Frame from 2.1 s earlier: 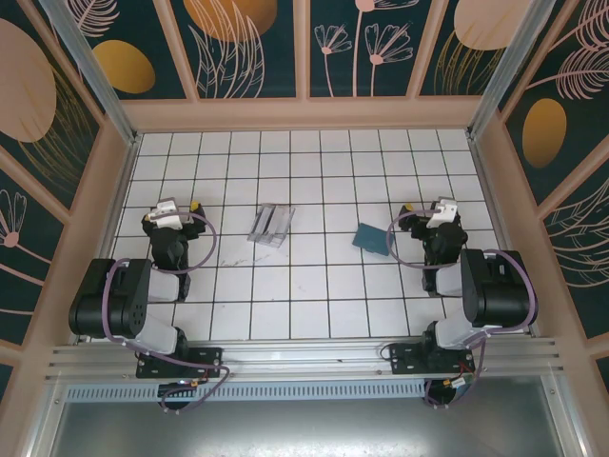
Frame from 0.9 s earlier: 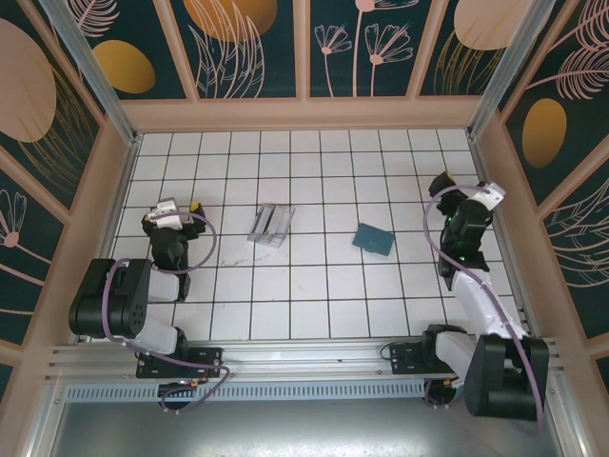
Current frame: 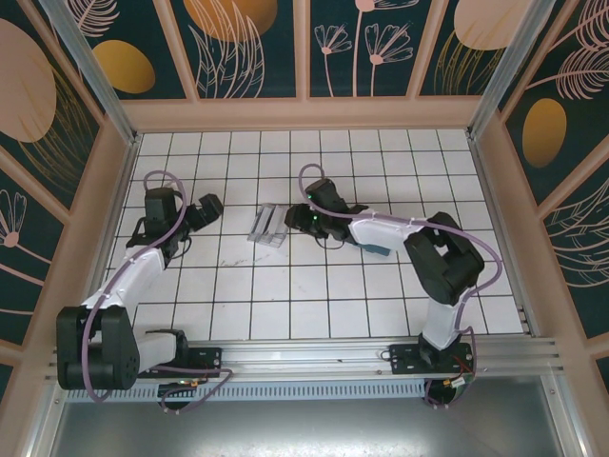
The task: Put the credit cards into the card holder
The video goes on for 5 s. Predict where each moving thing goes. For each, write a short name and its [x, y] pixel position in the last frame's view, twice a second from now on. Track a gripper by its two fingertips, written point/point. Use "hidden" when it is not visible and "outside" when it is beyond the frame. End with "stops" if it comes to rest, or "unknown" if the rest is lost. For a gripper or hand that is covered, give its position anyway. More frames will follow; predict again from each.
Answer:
clear card stand with credit cards: [271, 225] [271, 225] [293, 214] [326, 202] stops
teal card holder wallet: [374, 239] [374, 239] [374, 239] [374, 239] [372, 237] [370, 236] [363, 231] [338, 241] [300, 260] [287, 252] [287, 233]
robot's left gripper: [190, 217]/[215, 202] [194, 223]/[219, 208] [200, 226]/[224, 210] [204, 229]/[227, 214] [207, 227]/[230, 214] [211, 232]/[232, 219] [223, 233]/[243, 221] [242, 242]/[255, 222] [258, 262]/[269, 240] [282, 242]/[284, 240] [287, 227]/[290, 226]
robot's right gripper: [290, 219]/[303, 224] [288, 220]/[293, 222] [312, 207]/[312, 207] [347, 193]/[359, 195] [383, 232]/[405, 240] [377, 244]/[389, 251] [380, 235]/[380, 236] [345, 244]/[345, 244] [303, 270]/[303, 270] [290, 269]/[295, 260] [321, 237]/[339, 229]

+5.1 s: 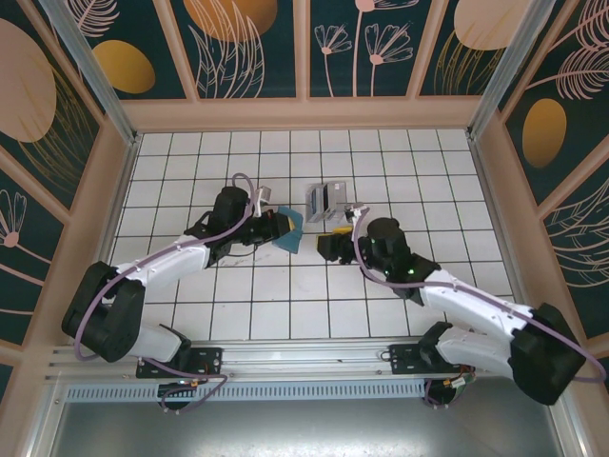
teal card holder wallet: [286, 229] [293, 230] [293, 233] [293, 238] [293, 243] [295, 245] [299, 245] [299, 246] [299, 252] [298, 258] [297, 260]
robot's left gripper: [290, 226]/[292, 225] [298, 229]/[300, 227] [293, 227]/[299, 224] [292, 231]/[293, 230] [293, 236]/[294, 236] [293, 239]/[294, 238] [298, 237]/[299, 236] [300, 238]/[300, 237] [296, 249]/[297, 248] [294, 251]/[295, 250] [293, 254]/[294, 253]
robot's right gripper: [317, 238]/[333, 232] [299, 250]/[305, 252] [300, 250]/[300, 250] [300, 251]/[307, 253] [292, 236]/[302, 234] [296, 245]/[306, 243] [303, 244]/[314, 241] [335, 238]/[335, 238] [325, 244]/[338, 243] [304, 250]/[317, 253] [308, 252]/[316, 252]

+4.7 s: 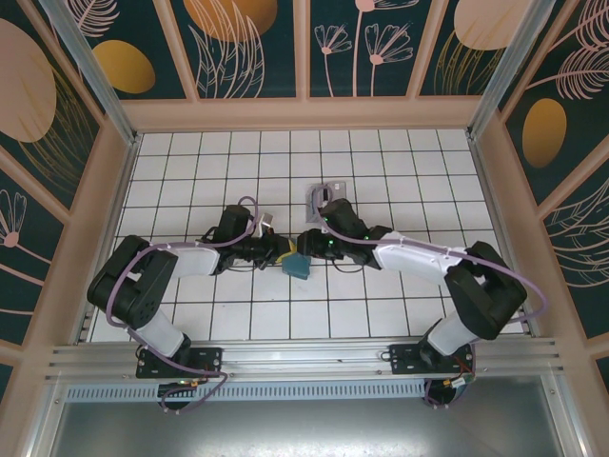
teal card holder wallet: [298, 259] [296, 260] [297, 261] [302, 263] [307, 265] [313, 266] stops
robot's left gripper: [294, 251]/[295, 250] [293, 254]/[293, 253] [289, 257]/[297, 248] [288, 255]/[303, 241] [291, 257]/[303, 246] [294, 256]/[299, 251] [294, 257]/[296, 255] stops
robot's right gripper: [299, 246]/[310, 248] [314, 257]/[321, 257] [316, 251]/[316, 251] [313, 248]/[313, 248] [313, 249]/[313, 249] [326, 249]/[327, 249] [318, 242]/[334, 242] [322, 268]/[338, 269] [323, 270]/[335, 271] [325, 275]/[334, 276] [322, 276]/[331, 277]

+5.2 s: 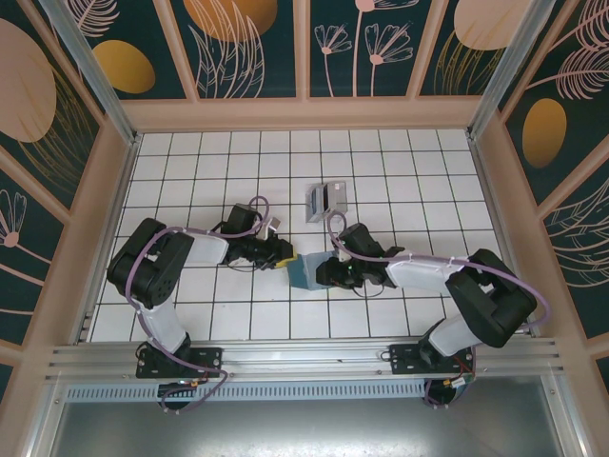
robot's left gripper: [293, 259]/[297, 257] [292, 259]/[296, 256] [291, 258]/[295, 255] [292, 258]/[294, 256] [292, 259]/[293, 258] [291, 260]/[293, 258] [291, 259]/[294, 257] [291, 260]/[295, 256] [287, 257]/[293, 251] [284, 254]/[291, 247] [283, 252]/[291, 244]
robot's right gripper: [318, 279]/[327, 280] [306, 272]/[315, 274] [318, 270]/[331, 272] [318, 278]/[330, 280] [315, 279]/[325, 281] [315, 277]/[322, 279] [312, 274]/[318, 274] [306, 271]/[310, 271] [301, 273]/[313, 274] [301, 266]/[308, 266] [296, 268]/[302, 269]

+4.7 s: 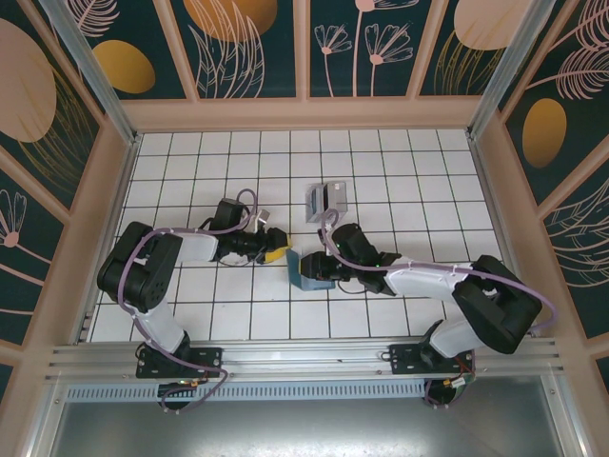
robot's right gripper: [300, 267]/[305, 268] [295, 270]/[302, 271] [291, 275]/[300, 276] [289, 275]/[300, 276] [295, 270]/[307, 272] [300, 270]/[308, 270] [300, 270]/[306, 271] [296, 271]/[302, 272] [296, 274]/[303, 275] [303, 266]/[316, 268] [296, 266]/[315, 268]

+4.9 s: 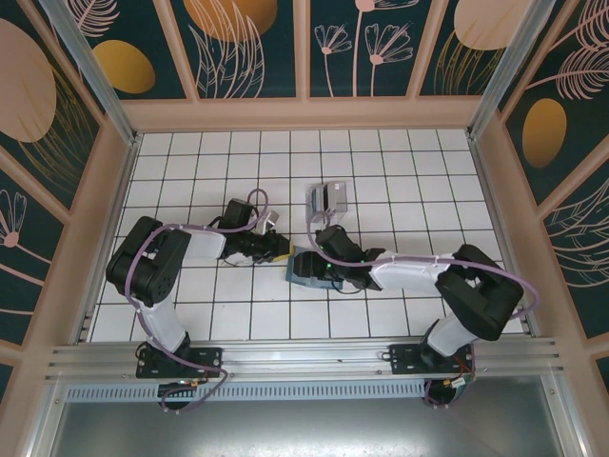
robot's left gripper: [291, 253]/[294, 252] [292, 252]/[294, 251] [290, 253]/[296, 250] [291, 253]/[294, 252] [290, 254]/[291, 254] [290, 254]/[291, 254] [286, 244]/[297, 239] [279, 255]/[290, 251] [275, 265]/[285, 260] [274, 265]/[283, 262] [275, 265]/[281, 263]
robot's right gripper: [297, 266]/[317, 268] [290, 267]/[309, 268] [297, 270]/[308, 270] [304, 273]/[311, 274] [320, 260]/[334, 263] [308, 244]/[326, 246] [326, 196]/[346, 199] [325, 187]/[344, 189] [318, 194]/[335, 197] [314, 195]/[325, 197] [322, 195]/[326, 196]

